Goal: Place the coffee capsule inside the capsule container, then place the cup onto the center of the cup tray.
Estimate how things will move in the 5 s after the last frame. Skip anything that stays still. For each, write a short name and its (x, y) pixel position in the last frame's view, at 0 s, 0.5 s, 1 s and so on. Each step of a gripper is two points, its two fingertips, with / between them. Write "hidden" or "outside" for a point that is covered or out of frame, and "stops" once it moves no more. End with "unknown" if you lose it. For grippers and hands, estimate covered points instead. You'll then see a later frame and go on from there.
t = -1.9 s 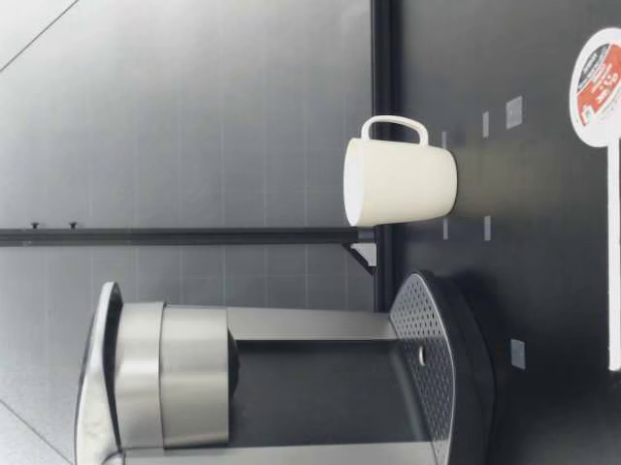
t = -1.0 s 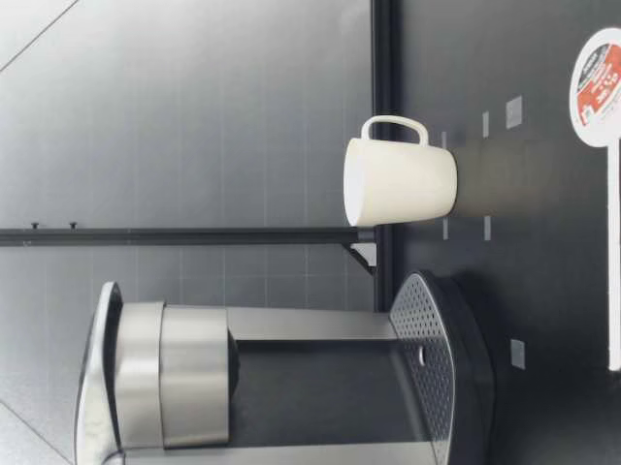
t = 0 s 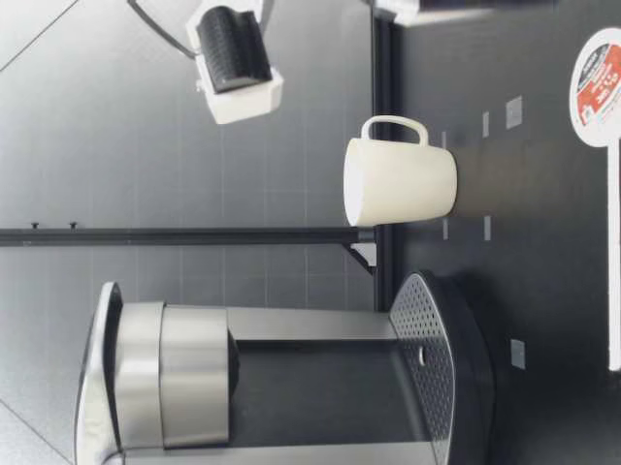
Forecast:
white coffee capsule with red label: (604, 87) (604, 87) (602, 93) (600, 101) (593, 103) (571, 82) (548, 60) (538, 61) (532, 67) (529, 71) (526, 74)
silver coffee machine lid: (119, 376) (119, 376) (119, 376) (119, 376) (119, 376) (119, 376) (119, 376) (119, 376) (119, 376) (114, 376) (100, 376)
robot's left gripper: outside outside outside outside outside (55, 386)/(52, 389) (90, 359)/(98, 357) (110, 349)/(122, 347) (117, 363)/(129, 361) (98, 359)/(110, 357) (53, 366)/(65, 363)
robot's right gripper: outside outside/(543, 45) outside/(552, 89) outside/(558, 107) (584, 73)/(524, 107) (487, 41)/(462, 66) (500, 27)/(474, 55) (496, 30)/(471, 58) (487, 38)/(464, 65) (486, 38)/(464, 65) (480, 44)/(459, 69)

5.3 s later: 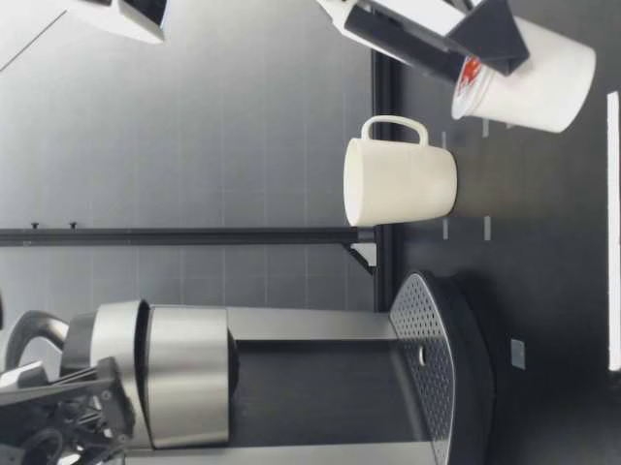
white coffee capsule with red label: (525, 76) (508, 87) (501, 95) (487, 107) (253, 162) (19, 218) (55, 266) (83, 303) (100, 320) (113, 328) (118, 330)
silver coffee machine lid: (91, 376) (79, 382) (61, 386) (54, 388) stops
robot's left gripper: (17, 377)/(29, 374) outside outside outside outside outside stops
robot's right gripper: (478, 45)/(458, 71) (461, 56)/(444, 80) (448, 67)/(435, 89) (430, 80)/(421, 100) (131, 150)/(165, 158) outside (11, 268)/(25, 242) (52, 302)/(60, 273) (73, 320)/(79, 289) (98, 335)/(100, 304) (98, 346)/(100, 306)

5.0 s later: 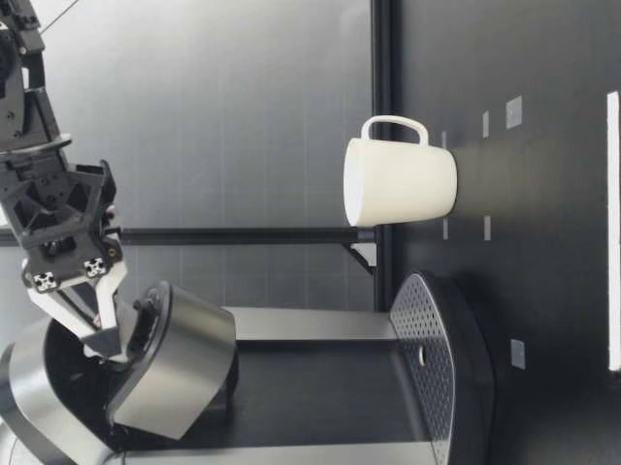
silver coffee machine lid: (54, 388) (54, 388) (54, 388) (54, 388) (54, 388) (65, 386) (82, 382) (99, 378) (108, 377) (115, 376) (119, 376)
robot's left gripper: outside outside outside outside outside outside outside (37, 357)/(34, 352) (63, 335)/(60, 331) outside outside
robot's right gripper: (98, 346)/(100, 306) (101, 352)/(104, 304) (80, 330)/(87, 283) (6, 255)/(29, 217) outside/(4, 172) outside outside outside outside outside (89, 102)/(87, 91)

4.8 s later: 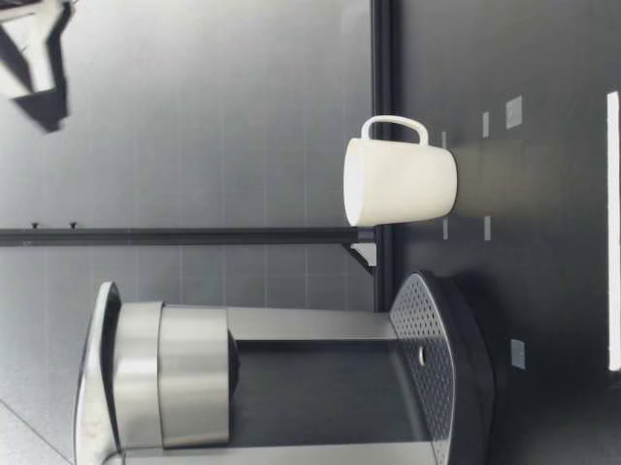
white mug: (399, 178) (399, 178) (399, 178) (399, 178) (399, 178) (399, 178) (399, 179) (369, 187) (351, 263) (353, 309) (363, 316)
robot's right gripper: (33, 116)/(49, 102) (154, 90)/(141, 86) (259, 93)/(247, 96) (313, 123)/(302, 126) (348, 120)/(336, 127) (370, 129)/(356, 136) (367, 135)/(364, 136) (334, 142)/(331, 143) (318, 218)/(316, 218) (323, 259)/(320, 258) (331, 267)/(328, 266)

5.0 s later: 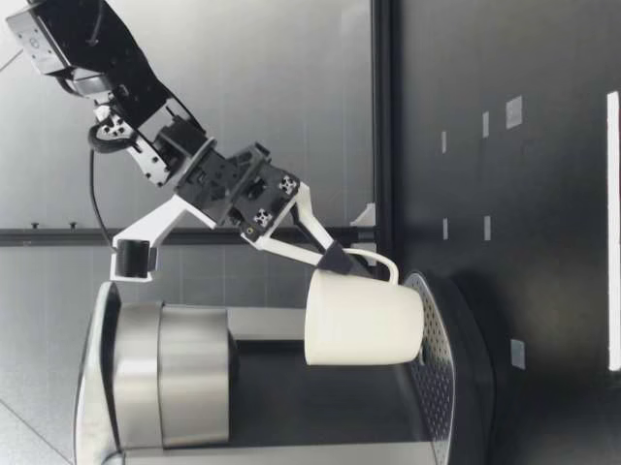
white mug: (363, 316) (363, 325) (367, 331) (372, 337) stops
robot's left gripper: outside outside outside outside outside outside outside (36, 397)/(37, 391) (68, 387)/(69, 382) (75, 383)/(76, 378) (85, 383)/(86, 378)
robot's right gripper: (331, 267)/(328, 266) (332, 275)/(330, 275) (332, 289)/(329, 288) (337, 291)/(327, 287) (334, 273)/(323, 270) (279, 212)/(271, 211) (193, 181)/(200, 180) (206, 176)/(213, 176) (213, 178)/(218, 178) (215, 179)/(220, 179) (231, 179)/(234, 180)

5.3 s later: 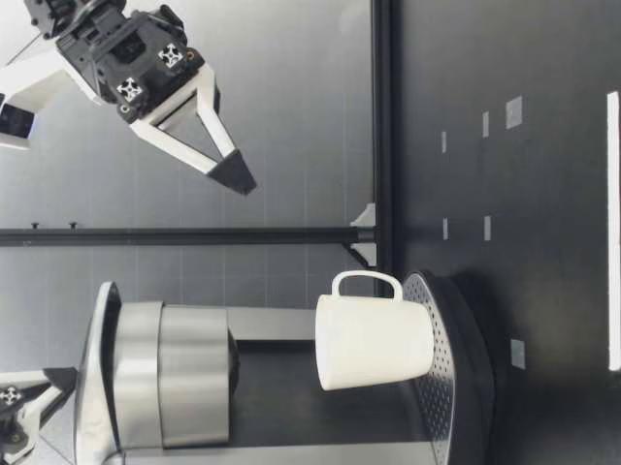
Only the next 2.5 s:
robot's left gripper: (78, 382)/(79, 377) (42, 360)/(43, 355) (59, 352)/(61, 347) (77, 358)/(79, 354) stops

